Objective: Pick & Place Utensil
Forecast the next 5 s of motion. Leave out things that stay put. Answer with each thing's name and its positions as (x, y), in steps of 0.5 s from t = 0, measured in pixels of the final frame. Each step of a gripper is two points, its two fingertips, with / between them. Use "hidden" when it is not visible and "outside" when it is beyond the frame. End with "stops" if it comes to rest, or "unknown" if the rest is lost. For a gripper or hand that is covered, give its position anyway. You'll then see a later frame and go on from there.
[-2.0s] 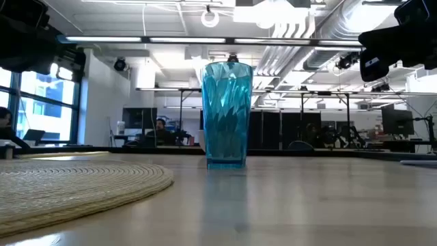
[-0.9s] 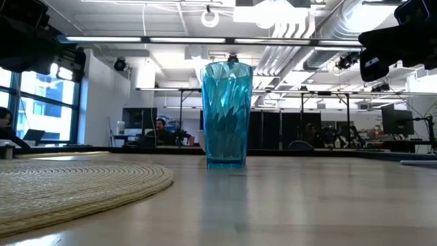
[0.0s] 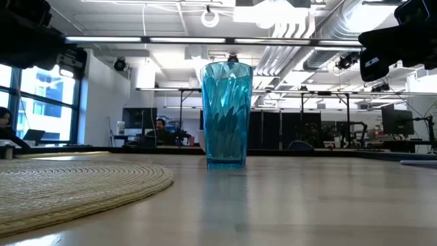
blue translucent cup: (227, 115) (227, 115) (227, 115) (227, 115) (227, 115) (227, 115) (225, 115) (222, 114) (217, 113) (198, 100) (162, 68)
robot's left gripper: (63, 49)/(63, 49) (76, 52)/(75, 52) (73, 58)/(73, 58) (82, 62)/(82, 61) (86, 57)/(86, 57) (89, 57)/(89, 57) (94, 59)/(93, 59) (96, 61)/(96, 61) (96, 63)/(96, 63) (88, 67)/(88, 67) (75, 75)/(75, 75)
robot's right gripper: (361, 37)/(360, 37) (351, 27)/(350, 28) (348, 5)/(347, 6) (323, 39)/(323, 40) (313, 57)/(311, 62) (292, 77)/(288, 90) (260, 114)/(263, 125) (224, 125)/(233, 129) (197, 125)/(212, 130) (182, 98)/(197, 110) (138, 73)/(161, 87)

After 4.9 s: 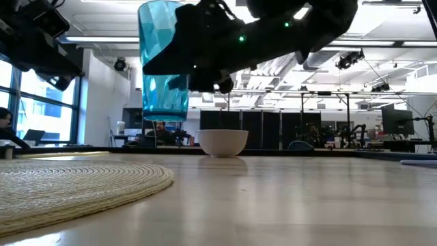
blue translucent cup: (165, 61) (150, 92) (135, 98) (134, 102) stops
robot's right gripper: (144, 70)/(166, 84) (124, 98)/(149, 113) (104, 109)/(134, 117) (110, 114)/(139, 119) (108, 119)/(138, 124) (138, 134)/(161, 132) (175, 85)/(193, 94) (209, 84)/(221, 88) (213, 127)/(222, 125) (214, 135)/(220, 133) (218, 136)/(221, 135)

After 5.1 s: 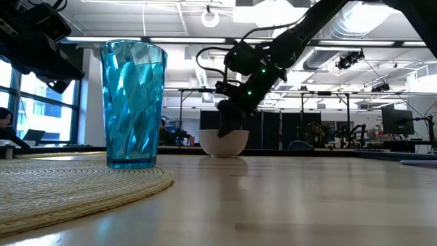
white ribbed bowl: (223, 142) (231, 143) (229, 136) (239, 127) (251, 114) (238, 99) (138, 83) (102, 106) (97, 111) stops
robot's left gripper: (81, 75)/(81, 75) (84, 67)/(84, 67) (84, 66)/(84, 66) (84, 65)/(84, 65) (79, 64)/(79, 64) (78, 67)/(78, 67) (79, 68)/(79, 68) (78, 68)/(78, 68) (61, 41)/(61, 40) outside outside
robot's right gripper: (218, 136)/(220, 135) (217, 136)/(218, 135) (214, 126)/(214, 126) (218, 109)/(218, 109) (238, 94)/(238, 95) (241, 53)/(241, 54) (113, 16)/(114, 18) (51, 57)/(59, 62) outside/(46, 10) outside outside

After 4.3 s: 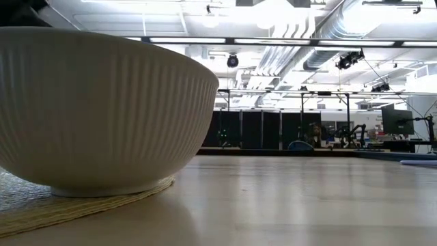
white ribbed bowl: (96, 111) (96, 111) (96, 111) (96, 111) (96, 111) (96, 111) (92, 110) (90, 109) (87, 108) (83, 106) (36, 95)
robot's left gripper: outside outside outside outside (71, 23)/outside (55, 93)/outside outside outside outside outside outside

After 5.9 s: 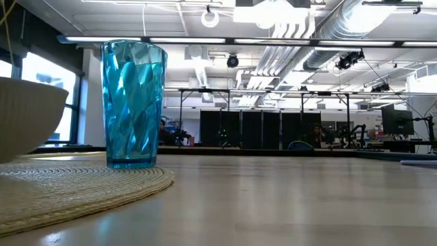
robot's left gripper: outside outside outside outside outside outside outside outside outside outside (147, 14)/outside

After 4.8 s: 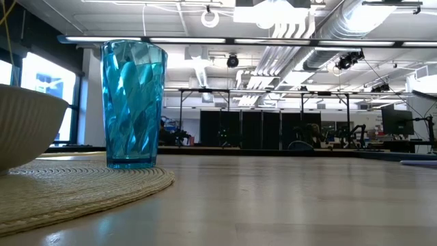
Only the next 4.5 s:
iridescent metal fork: (434, 99) (420, 120) (356, 97) (321, 92) (306, 87) (305, 84) (304, 80) hidden hidden hidden
robot's left gripper: outside (167, 64)/(170, 21) (203, 63)/(221, 18) (224, 62)/(250, 23) (231, 53)/(242, 37) (235, 46)/(236, 45) (211, 33)/(211, 33) outside outside outside
robot's right gripper: outside outside (365, 126)/(365, 126) (318, 104)/(318, 104) (309, 102)/(309, 102) (307, 101)/(306, 100) (289, 44)/(287, 45) outside outside outside

